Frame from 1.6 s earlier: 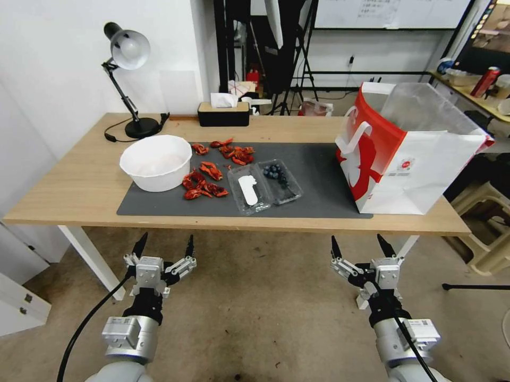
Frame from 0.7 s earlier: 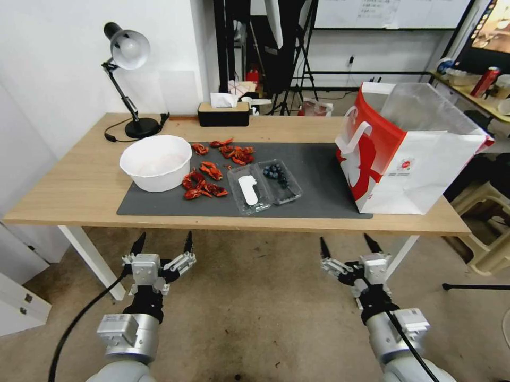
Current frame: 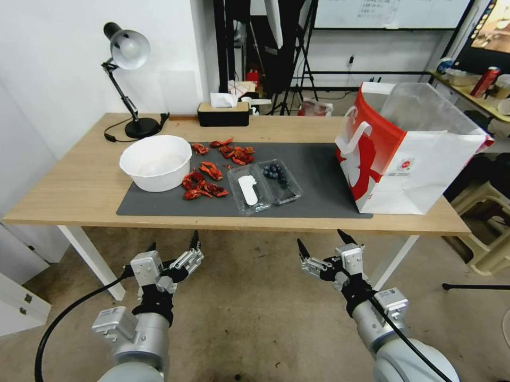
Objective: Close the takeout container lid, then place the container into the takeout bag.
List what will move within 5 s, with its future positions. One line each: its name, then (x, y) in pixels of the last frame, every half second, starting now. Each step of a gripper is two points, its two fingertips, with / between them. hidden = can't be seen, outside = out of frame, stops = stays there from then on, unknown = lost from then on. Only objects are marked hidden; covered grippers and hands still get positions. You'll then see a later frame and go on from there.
robot's left gripper: (157, 244)/(197, 232) (161, 245)/(200, 236) (173, 246)/(210, 239) (167, 244)/(206, 238) (163, 246)/(202, 240) stops
robot's right gripper: (337, 231)/(299, 241) (335, 208)/(298, 217) (334, 188)/(300, 194) (330, 181)/(297, 186) (321, 174)/(289, 180) (319, 176)/(288, 183) (319, 180)/(288, 186) (322, 181)/(291, 187) (324, 183)/(293, 188) (328, 184)/(296, 189) (332, 188)/(299, 192)

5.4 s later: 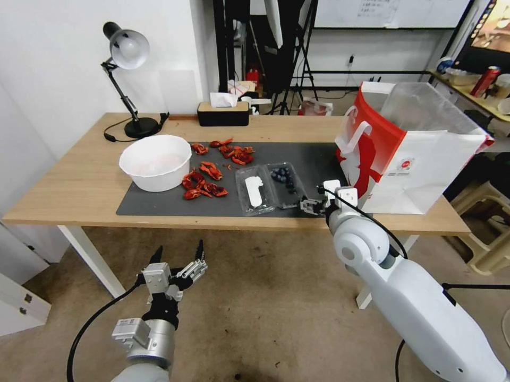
robot's left gripper: (164, 248)/(202, 242) (166, 248)/(204, 242) (165, 248)/(203, 242) (167, 247)/(205, 241) (174, 248)/(212, 242) (185, 247)/(221, 240) (230, 222)/(248, 205) (265, 221)/(280, 200) (273, 217)/(289, 195) (277, 215)/(292, 193) (275, 213)/(289, 190)
robot's right gripper: (337, 193)/(304, 196) (341, 200)/(307, 202) (345, 183)/(310, 184) (374, 174)/(334, 181) (390, 234)/(351, 241) (377, 244)/(340, 251) (368, 243)/(331, 252) (368, 245)/(330, 254) (370, 245)/(332, 254) stops

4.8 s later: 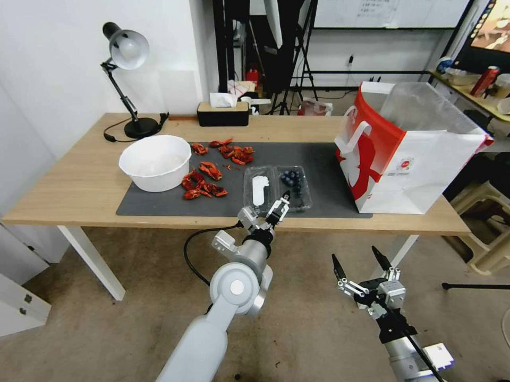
clear plastic takeout container: (277, 189) (277, 189) (277, 188) (278, 185) (282, 182) (288, 181) (292, 181) (293, 182) stops
robot's left gripper: (275, 215)/(290, 193) (275, 212)/(289, 189) (270, 212)/(283, 189) (267, 205)/(278, 181) (266, 193)/(276, 170) (272, 185)/(283, 163) (286, 183)/(300, 164) (298, 182)/(315, 165) (302, 183)/(321, 169) (302, 183)/(315, 174) (298, 189)/(300, 187)
robot's right gripper: (372, 247)/(334, 256) (371, 248)/(333, 257) (370, 250)/(331, 258) (368, 253)/(330, 261) (367, 253)/(329, 261) (367, 253)/(328, 261) (367, 254)/(328, 262) (367, 254)/(328, 263) (365, 256)/(327, 264) stops

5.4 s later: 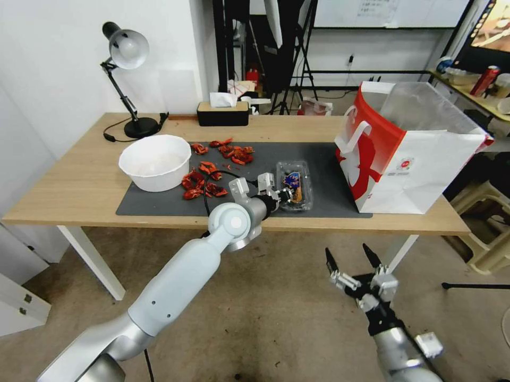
clear plastic takeout container: (294, 185) (292, 186) (292, 186) (292, 186) (291, 186) (290, 187) (291, 187) (287, 173) (282, 155) (378, 88) (435, 48)
robot's left gripper: (297, 190)/(297, 189) (293, 190)/(293, 190) (291, 190)/(291, 190) (291, 191)/(291, 190) (290, 190)/(290, 190) (288, 189)/(288, 189) (286, 190)/(286, 190) (250, 183)/(251, 183) (206, 207)/(217, 207) (166, 221)/(198, 221) (173, 227)/(207, 227)
robot's right gripper: (363, 245)/(327, 250) (348, 207)/(330, 192) (330, 187)/(313, 168) (323, 190)/(305, 170) (312, 189)/(292, 172) (301, 194)/(292, 187) (297, 192)/(295, 190) (294, 184)/(292, 182) (292, 148)/(289, 147) (370, 62)/(366, 62) (453, 67)/(448, 66)

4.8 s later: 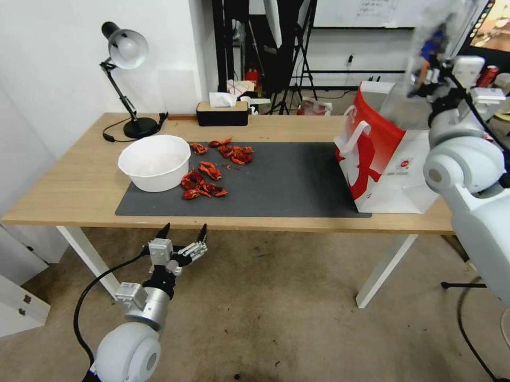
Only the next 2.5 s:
robot's left gripper: (171, 225)/(206, 225) (170, 227)/(204, 227) (170, 227)/(204, 227) (165, 225)/(199, 225) (155, 228)/(191, 228) (156, 234)/(193, 234)
robot's right gripper: (444, 54)/(440, 54) (434, 88)/(430, 88) (433, 105)/(404, 99) (398, 87)/(360, 85) (377, 146)/(339, 157) (374, 223)/(338, 231)

